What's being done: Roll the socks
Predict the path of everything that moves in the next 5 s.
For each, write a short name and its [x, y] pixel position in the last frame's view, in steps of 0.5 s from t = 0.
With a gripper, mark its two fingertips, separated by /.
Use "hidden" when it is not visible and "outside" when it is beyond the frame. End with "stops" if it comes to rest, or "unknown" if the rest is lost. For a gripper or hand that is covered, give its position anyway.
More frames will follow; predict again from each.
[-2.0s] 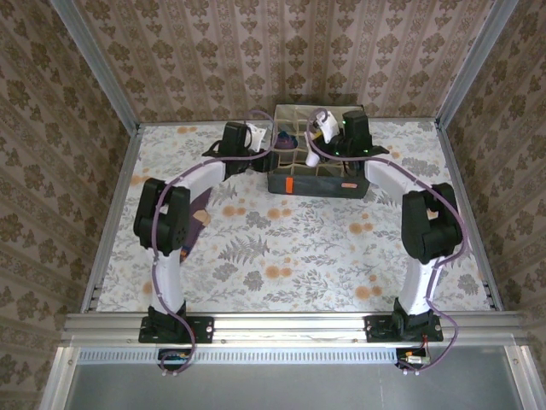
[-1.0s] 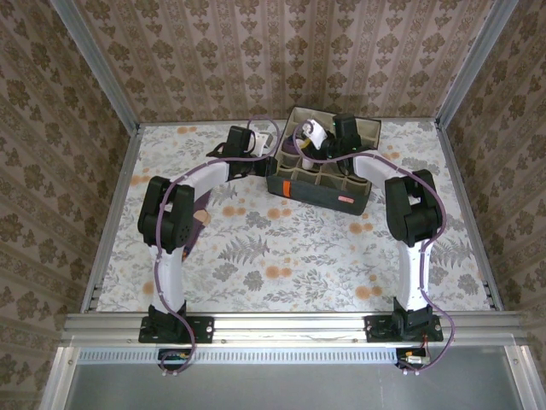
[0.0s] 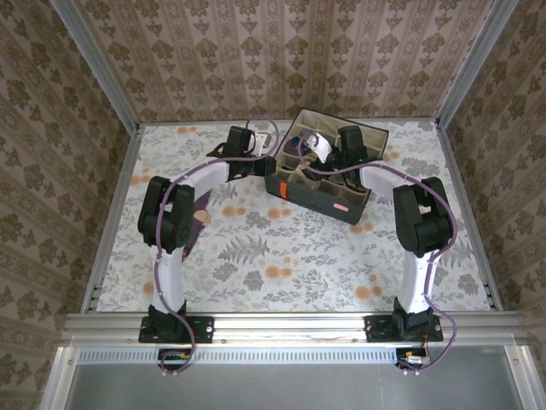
purple sock with orange stripe: [190, 223] [190, 223] [188, 223] [193, 221] [255, 221] [254, 221] [255, 221] [259, 221] [264, 223] stops
robot's left gripper: [271, 166]/[273, 167] [261, 159]/[267, 160] [195, 199]/[203, 198] [199, 228]/[204, 227] [262, 226]/[266, 225] [235, 206]/[239, 206] [211, 229]/[216, 228] [221, 227]/[225, 227] [262, 245]/[267, 255] [269, 260]/[272, 268] [273, 263]/[273, 263]
robot's right gripper: [303, 167]/[311, 154] [307, 145]/[321, 133] [304, 191]/[319, 182] [305, 227]/[320, 219] [308, 243]/[321, 232] [265, 270]/[272, 253] [247, 273]/[251, 255] [261, 262]/[261, 261] [278, 264]/[278, 264] [282, 266]/[283, 265] [282, 260]/[288, 255]

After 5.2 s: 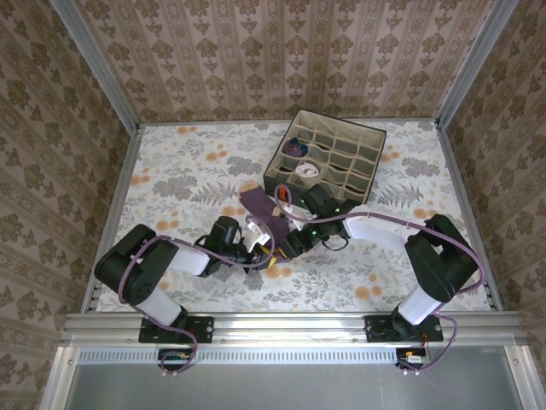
robot's left gripper: [274, 258]/[274, 258] [271, 252]/[271, 252] [269, 252]/[269, 252] [266, 250]/[266, 250] [259, 249]/[259, 249] [264, 251]/[264, 251] [268, 254]/[268, 254] [270, 252]/[270, 252] [270, 244]/[272, 250] [275, 257]/[277, 267] [279, 251]/[280, 254]

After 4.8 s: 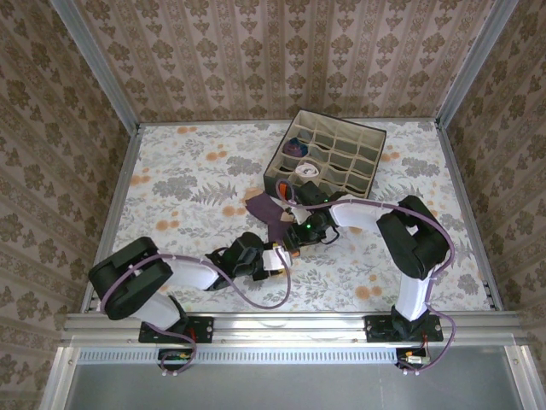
robot's left gripper: [279, 251]/[281, 262] [280, 251]/[280, 251] [284, 258]/[284, 258] [280, 259]/[280, 259] [279, 258]/[279, 258] [276, 255]/[276, 255] [275, 254]/[275, 254] [269, 244]/[273, 257] [278, 257]/[279, 260] [285, 259]/[285, 259] [284, 254]/[284, 254]
robot's right gripper: [289, 248]/[298, 245] [293, 252]/[303, 249] [296, 246]/[304, 244] [288, 249]/[295, 247] [280, 248]/[287, 243] [284, 257]/[291, 252] [289, 258]/[290, 258] [291, 257]/[291, 257] [291, 259]/[292, 259] [294, 248]/[301, 246] [293, 249]/[301, 247]

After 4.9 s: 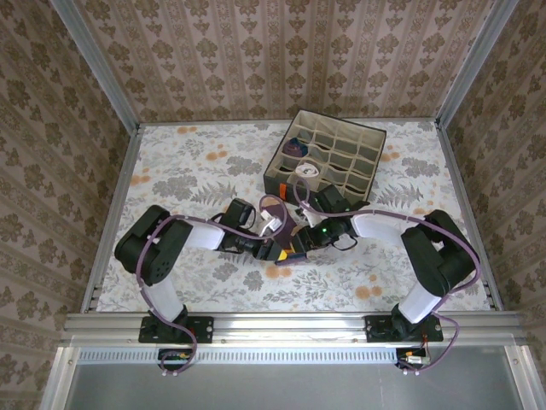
purple sock with orange stripe: [282, 230] [282, 229] [282, 229] [282, 229] [286, 229] [292, 232] stops
robot's left gripper: [284, 255]/[284, 255] [285, 255]/[286, 255] [280, 245]/[282, 253] [284, 253]/[286, 262] [287, 253]/[287, 256] [290, 261]/[290, 261] [293, 261]/[293, 261] [292, 259]/[292, 259] [285, 255]/[286, 256] [279, 253]/[281, 263] [290, 251]/[290, 261]

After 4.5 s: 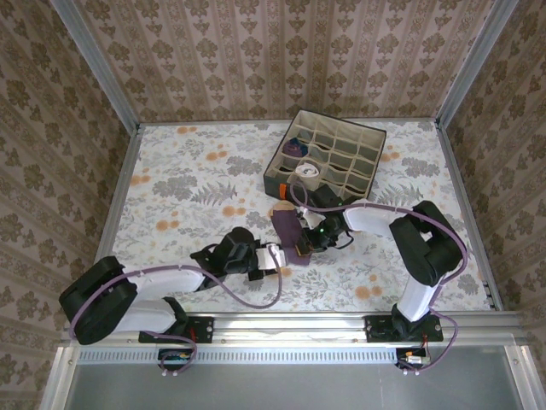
robot's left gripper: [280, 253]/[281, 262] [290, 253]/[290, 261] [297, 255]/[297, 255] [297, 258]/[297, 258] [297, 258]/[297, 258] [292, 255]/[293, 258] [287, 250]/[288, 262] [295, 251]/[295, 260] [294, 252]/[294, 252] stops
robot's right gripper: [300, 253]/[302, 253] [300, 254]/[302, 254] [305, 252]/[312, 252] [311, 248]/[321, 247] [306, 255]/[316, 253] [305, 253]/[309, 253] [304, 252]/[307, 252] [304, 252]/[307, 252] [308, 250]/[317, 250] [305, 245]/[314, 244] [301, 246]/[306, 246]

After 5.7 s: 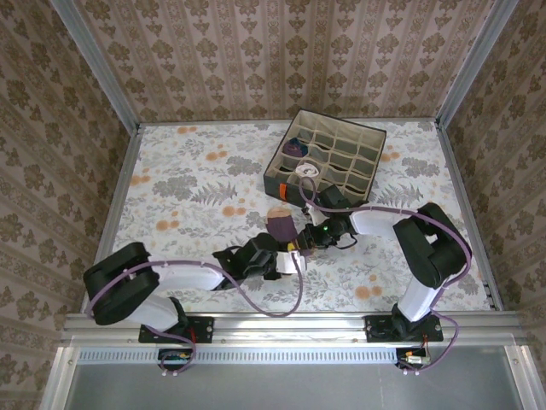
robot's left gripper: [293, 250]/[294, 260] [292, 247]/[293, 250] [293, 247]/[293, 248] [293, 252]/[293, 253] [289, 253]/[289, 256] [285, 250]/[286, 260] [288, 252]/[288, 257] [294, 251]/[294, 251] [287, 244]/[287, 244] [288, 243]/[288, 243] [295, 251]/[296, 253]

